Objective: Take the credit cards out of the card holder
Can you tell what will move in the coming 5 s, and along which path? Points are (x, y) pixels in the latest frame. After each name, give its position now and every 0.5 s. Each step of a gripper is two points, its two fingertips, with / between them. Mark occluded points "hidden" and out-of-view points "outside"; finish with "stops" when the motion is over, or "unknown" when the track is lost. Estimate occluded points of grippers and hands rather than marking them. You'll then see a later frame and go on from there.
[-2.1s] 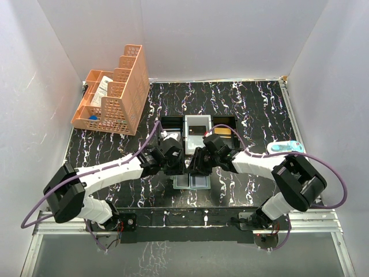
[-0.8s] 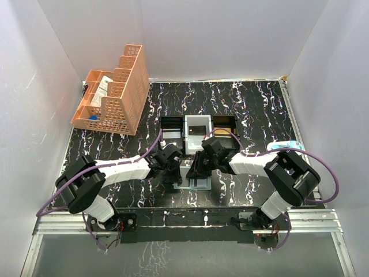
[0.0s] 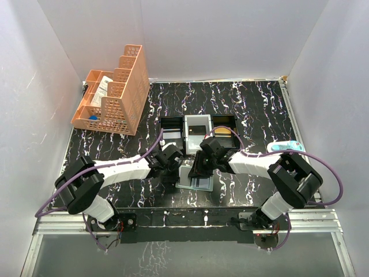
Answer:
white card with magnetic stripe: (202, 179) (204, 179) (203, 179) (203, 179) (202, 179) (202, 179) (200, 179) (199, 179) (197, 179) (196, 178) (193, 178)
robot's left gripper: (175, 180)/(178, 179) (178, 179)/(179, 179) (171, 180)/(176, 180) (182, 170)/(188, 170) (180, 175)/(183, 175) (184, 168)/(193, 168) (193, 173)/(200, 172) (191, 179)/(195, 178) (192, 179)/(194, 179) (191, 180)/(192, 179) (187, 180)/(188, 179)
robot's right gripper: (190, 175)/(193, 176) (189, 175)/(194, 176) (190, 168)/(196, 169) (193, 172)/(197, 173) (194, 173)/(198, 175) (201, 171)/(206, 172) (204, 176)/(209, 177) (202, 176)/(205, 177) (201, 176)/(204, 177) (201, 176)/(203, 177) (198, 175)/(200, 175)

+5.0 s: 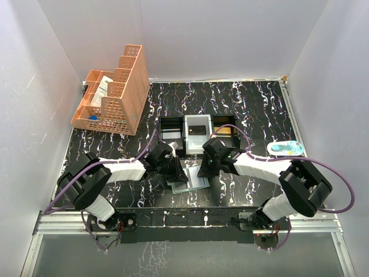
white card with magnetic stripe: (193, 178) (191, 179) (191, 179) (190, 179) (189, 180) (187, 181) (187, 181) (186, 181) (185, 181) stops
robot's left gripper: (187, 180)/(188, 179) (186, 178)/(187, 177) (184, 179)/(188, 176) (186, 178)/(187, 177) (184, 179)/(184, 179) (182, 180)/(182, 180) (182, 180)/(183, 180) (182, 180)/(183, 180) (181, 179)/(181, 179) stops
robot's right gripper: (198, 175)/(200, 175) (197, 175)/(199, 175) (197, 175)/(199, 175) (197, 175)/(199, 175) (196, 175)/(198, 175) (196, 175)/(198, 176) (191, 172)/(195, 173) (189, 177)/(192, 177) (190, 176)/(193, 176) (191, 176)/(192, 177) (187, 173)/(190, 173)

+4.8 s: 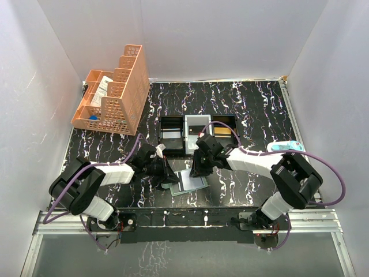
white card with magnetic stripe: (183, 181) (183, 181) (183, 181) (179, 179) (173, 165) (170, 158) (176, 154) (178, 148) (180, 142) (182, 138) hidden
robot's left gripper: (179, 180)/(179, 180) (179, 179)/(181, 179) (183, 179)/(183, 179) (177, 178)/(177, 178) (170, 164)/(171, 164) (167, 158)/(167, 157) (173, 153)/(173, 153) (174, 155)/(174, 154) (172, 157)/(175, 156) (144, 156)/(159, 149) (125, 158)/(141, 150)
robot's right gripper: (190, 175)/(193, 176) (188, 176)/(192, 176) (188, 176)/(191, 177) (189, 175)/(192, 176) (184, 161)/(193, 162) (180, 155)/(189, 157) (176, 156)/(181, 157) (178, 156)/(178, 156) (178, 155)/(178, 155) (183, 135)/(184, 135) (175, 128)/(176, 127)

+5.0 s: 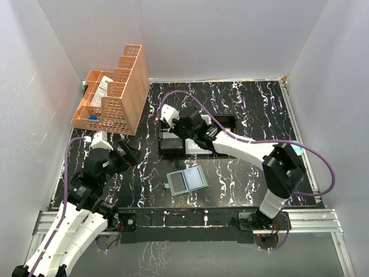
robot's left gripper: (124, 159)/(141, 151) (124, 160)/(141, 153) (123, 161)/(141, 154) (123, 161)/(141, 155) (125, 161)/(143, 155) (126, 161)/(144, 155) (126, 161)/(144, 155) (127, 161)/(144, 155) (127, 161)/(145, 155) (145, 159)/(159, 155) (157, 161)/(169, 156)
robot's right gripper: (175, 128)/(175, 128) (173, 130)/(173, 129) (172, 131)/(172, 130) (169, 135)/(171, 130) (164, 130)/(166, 128) (170, 143)/(171, 142) (172, 138)/(174, 137) (173, 136)/(177, 134) (173, 135)/(177, 133) (174, 132)/(181, 131) (185, 174)/(188, 174)

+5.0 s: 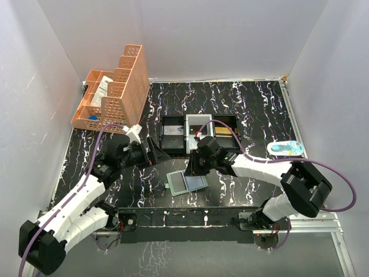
green card holder: (187, 181) (188, 181) (190, 181) (191, 181) (193, 180) stops
black card: (178, 182) (179, 182) (180, 182) (182, 181) (183, 181) (184, 181) (185, 181) (185, 181) (187, 181) stops
robot's left gripper: (158, 162)/(170, 157) (168, 170)/(181, 168) (172, 179)/(182, 177) (174, 179)/(180, 178) (176, 182)/(177, 181) (177, 182)/(178, 182) (178, 182)/(178, 182) (178, 182)/(178, 182) (178, 182)/(178, 182) (178, 182)/(179, 182) (183, 178)/(188, 178)
robot's right gripper: (185, 174)/(187, 174) (182, 177)/(184, 177) (183, 177)/(187, 177) (185, 177)/(188, 177) (186, 176)/(190, 177) (190, 176)/(193, 177) (188, 177)/(190, 177) (190, 177)/(191, 178) (192, 177)/(193, 177) stops

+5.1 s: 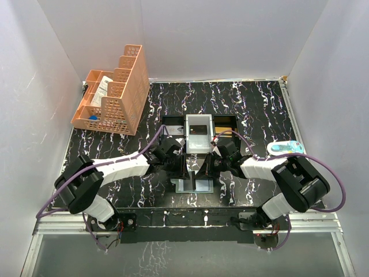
black card: (190, 181) (190, 181) (190, 181) (190, 181) (191, 181) (194, 179) (200, 173) (205, 159) (213, 139) (204, 128) (201, 128)
robot's left gripper: (186, 178)/(189, 178) (184, 183)/(186, 183) (183, 183)/(184, 183) (183, 183)/(184, 183) (183, 183)/(184, 183) (183, 183)/(184, 183) (178, 181)/(181, 181) (191, 174)/(195, 174) (180, 180)/(186, 180) (157, 163)/(171, 161) (139, 162)/(158, 157)
robot's right gripper: (195, 177)/(195, 177) (195, 177)/(195, 177) (194, 177)/(195, 178) (192, 179)/(193, 179) (193, 179)/(194, 179) (193, 179)/(193, 180) (202, 175)/(203, 175) (209, 159)/(210, 159) (214, 138)/(215, 138) (206, 128)/(207, 127) (201, 124)/(202, 123)

